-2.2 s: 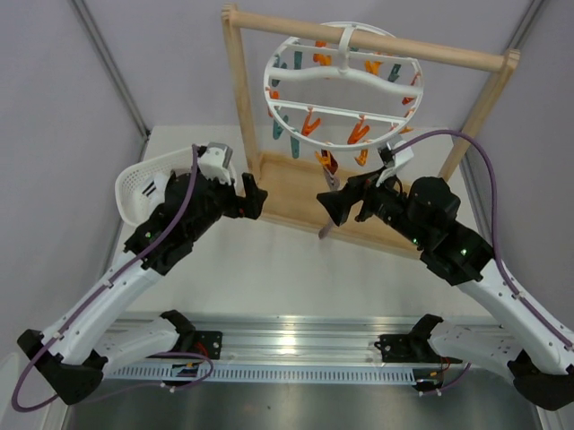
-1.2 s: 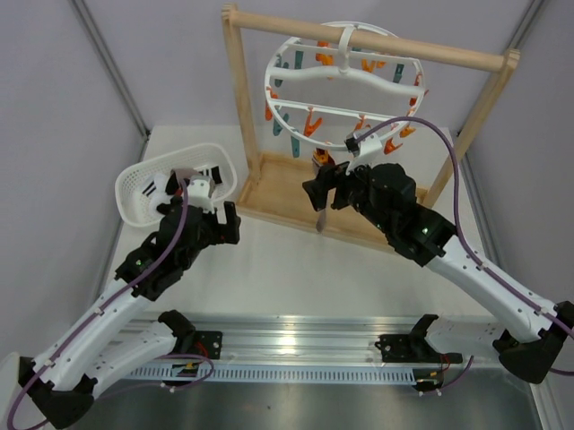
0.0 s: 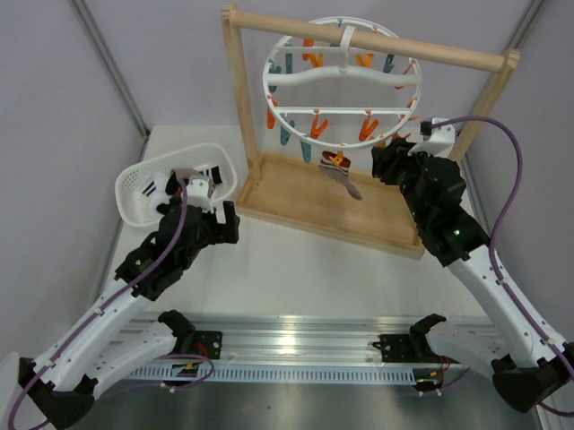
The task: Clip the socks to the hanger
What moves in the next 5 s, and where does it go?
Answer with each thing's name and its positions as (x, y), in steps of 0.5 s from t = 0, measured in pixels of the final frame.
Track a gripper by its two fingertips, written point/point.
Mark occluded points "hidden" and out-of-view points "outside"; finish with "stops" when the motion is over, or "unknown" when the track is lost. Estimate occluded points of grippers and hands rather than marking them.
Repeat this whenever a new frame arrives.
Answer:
grey sock with maroon striped cuff: (339, 174) (333, 207) hidden (334, 201) (341, 189) (366, 188) (382, 177) (369, 184) (371, 185) (367, 183) (374, 181)
robot's right gripper: (374, 149)/(390, 150) (350, 166)/(371, 161) (285, 182)/(308, 173) (300, 151)/(322, 150) (313, 148)/(325, 148) (361, 141)/(371, 142) (379, 139)/(390, 140) (385, 144)/(409, 143) (313, 170)/(336, 163) (305, 158)/(326, 156) (316, 147)/(336, 147)

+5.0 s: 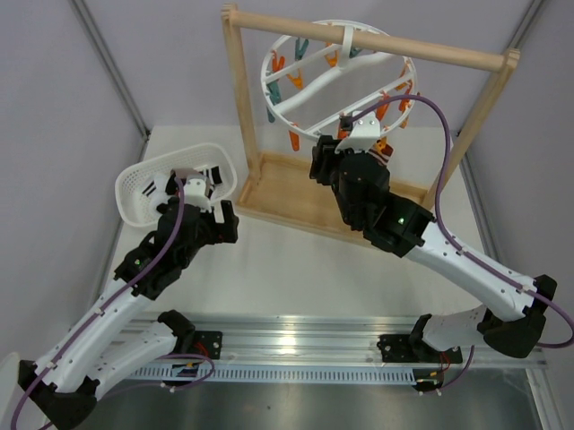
grey sock with maroon striped cuff: (374, 181) (378, 177) hidden (367, 190) (370, 186) (366, 188) (370, 184) (378, 177) (389, 154) stops
robot's left gripper: (203, 216)/(236, 218) (203, 216)/(236, 218) (203, 216)/(236, 218) (204, 216)/(237, 218) (204, 216)/(237, 218) (204, 216)/(237, 218) (206, 217)/(238, 219) (246, 208)/(272, 219) (303, 175)/(323, 193) (329, 169)/(347, 185) (333, 158)/(350, 173)
robot's right gripper: (316, 147)/(335, 147) (359, 142)/(378, 144) (350, 149)/(369, 148) (330, 159)/(349, 155) (304, 163)/(324, 160) (311, 150)/(330, 150) (313, 146)/(328, 146) (333, 146)/(338, 147) stops

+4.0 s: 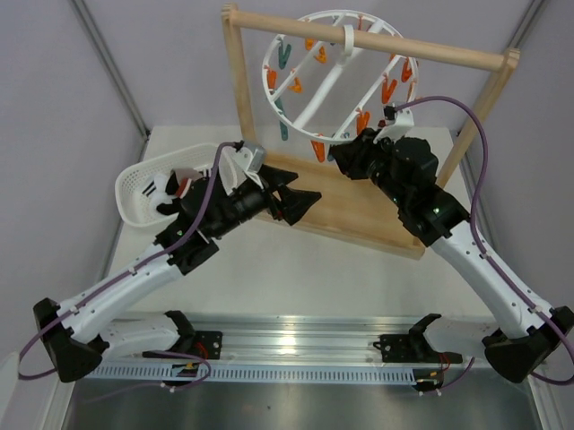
grey sock with maroon striped cuff: (389, 154) (389, 156) (388, 157) (387, 159) (386, 161) (386, 162) (385, 164) (384, 166) (384, 167) stops
robot's left gripper: (299, 175)/(320, 193) (329, 169)/(346, 186) (333, 158)/(350, 174) (324, 156)/(342, 173) (315, 151)/(335, 166) (313, 152)/(328, 162) (303, 149)/(319, 155) (292, 161)/(308, 163) (310, 163)/(321, 169) (316, 152)/(329, 158) (314, 151)/(328, 158)

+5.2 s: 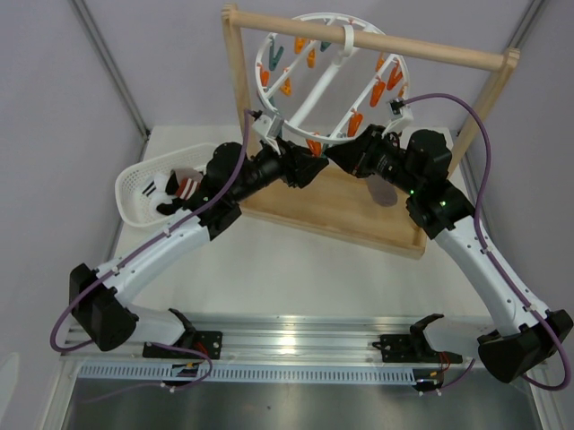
grey sock with maroon striped cuff: (382, 171) (381, 171) (380, 172) (379, 172) (378, 172) (376, 170) (374, 168) (370, 168) (372, 168) (372, 171) (368, 177)
robot's left gripper: (315, 152)/(328, 160) (305, 156)/(316, 162) (313, 159)/(322, 165) (317, 157)/(326, 163) (317, 153)/(328, 160) (326, 153)/(330, 156) (325, 158)/(328, 160) (327, 162)/(330, 164) (314, 160)/(334, 169) (311, 149)/(332, 158) (291, 148)/(314, 151)
robot's right gripper: (328, 150)/(331, 150) (327, 150)/(330, 150) (327, 150)/(330, 150) (327, 150)/(330, 150) (327, 150)/(330, 150) (327, 149)/(331, 149) (330, 145)/(342, 146) (331, 145)/(343, 147) (332, 142)/(345, 144) (332, 142)/(344, 144) (327, 134)/(340, 135)

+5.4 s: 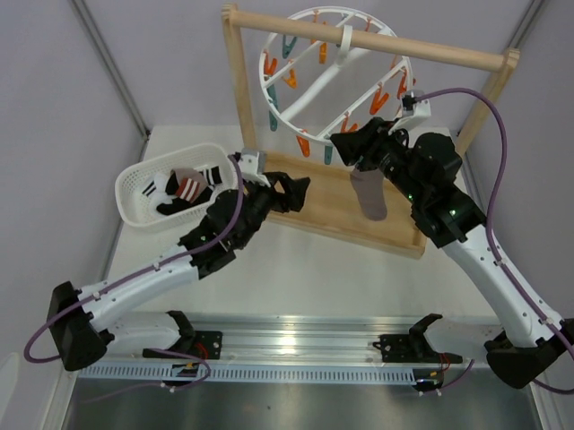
white round clip hanger: (335, 77) (335, 78) (335, 78) (334, 79) (339, 82) (343, 87) (333, 83) (335, 83) (335, 84) (333, 82) (333, 80)
grey sock with maroon striped cuff: (370, 182) (370, 182) (370, 183) (370, 182) (365, 188) (365, 194) (367, 186) (368, 186) (366, 186) (358, 184) (354, 182)
robot's left gripper: (282, 172)/(308, 177) (302, 158)/(331, 163) (306, 150)/(333, 154) (315, 154)/(328, 156) (309, 156)/(313, 157) (315, 163)/(318, 165) (313, 166)/(316, 167) (314, 168)/(316, 169) (314, 166)/(317, 168) (313, 167)/(316, 168) (321, 184)/(321, 184)
robot's right gripper: (333, 135)/(347, 135) (350, 136)/(366, 136) (360, 138)/(376, 138) (349, 146)/(364, 142) (328, 160)/(340, 155) (314, 166)/(324, 158) (309, 161)/(321, 153) (320, 154)/(334, 152) (318, 151)/(331, 149) (315, 151)/(326, 150) (311, 149)/(322, 148)

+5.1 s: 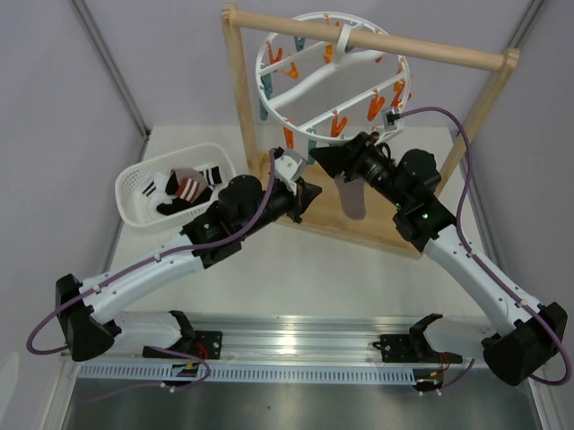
grey sock with maroon striped cuff: (352, 182) (363, 188) (363, 187) (359, 187) (354, 189) (356, 191) (359, 190) (360, 191) (362, 192) (356, 182) (357, 182)
robot's left gripper: (321, 188)/(321, 188) (297, 162)/(322, 173) (301, 155)/(326, 162) (308, 149)/(324, 153) (313, 150)/(316, 151) (306, 156)/(310, 157) (305, 158)/(309, 160) stops
robot's right gripper: (312, 149)/(322, 148) (319, 150)/(331, 148) (319, 150)/(331, 148) (319, 150)/(332, 148) (319, 151)/(331, 149) (312, 156)/(325, 153) (301, 155)/(317, 151) (302, 149)/(317, 149) (306, 140)/(318, 142) (304, 141)/(314, 144) (306, 142)/(311, 144)

